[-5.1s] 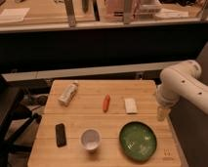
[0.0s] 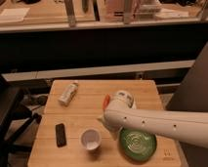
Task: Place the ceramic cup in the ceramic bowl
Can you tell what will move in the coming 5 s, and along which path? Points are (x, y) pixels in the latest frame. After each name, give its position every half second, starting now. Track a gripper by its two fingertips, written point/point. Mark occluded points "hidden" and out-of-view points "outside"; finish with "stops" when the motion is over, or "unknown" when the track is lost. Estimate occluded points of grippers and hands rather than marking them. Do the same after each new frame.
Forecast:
robot's right gripper: (116, 137)/(99, 118) (115, 139)/(97, 122) (115, 141)/(95, 125) (115, 141)/(95, 125) (117, 142)/(96, 126) (116, 145)/(93, 131) (115, 149)/(91, 136) (114, 147)/(91, 135) (114, 146)/(92, 135) stops

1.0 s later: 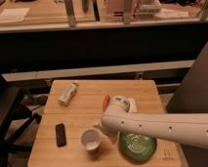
white ceramic cup: (91, 140) (91, 140) (91, 140) (91, 140) (91, 140) (92, 140) (92, 140) (92, 140) (92, 139) (95, 138) (98, 137)
robot's right gripper: (115, 141)/(95, 125) (115, 141)/(95, 125) (117, 142)/(96, 126) (116, 145)/(93, 131) (115, 149)/(91, 136) (114, 147)/(91, 135) (114, 146)/(92, 135) (115, 146)/(92, 135) (115, 146)/(93, 135) (115, 146)/(94, 135) (116, 145)/(96, 135)

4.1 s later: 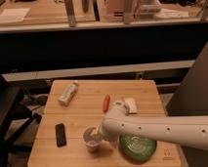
white ceramic cup: (92, 139) (96, 138) (99, 137) (102, 136) (105, 135) (109, 134) (112, 133) (115, 132) (119, 131) (122, 129) (125, 128)
green ceramic bowl: (138, 141) (139, 142) (140, 142) (141, 142) (142, 143) (143, 143) (145, 143) (146, 144) (147, 144) (148, 145) (149, 145)
robot's right gripper: (115, 146)/(93, 135) (115, 145)/(95, 135) (116, 145)/(97, 135) (112, 139)/(105, 135) (113, 134)/(111, 133) (115, 133)/(112, 132) (119, 131)/(117, 130) (123, 131)/(121, 129) (128, 131)/(126, 129) (133, 131)/(131, 129) (136, 130)/(134, 128)

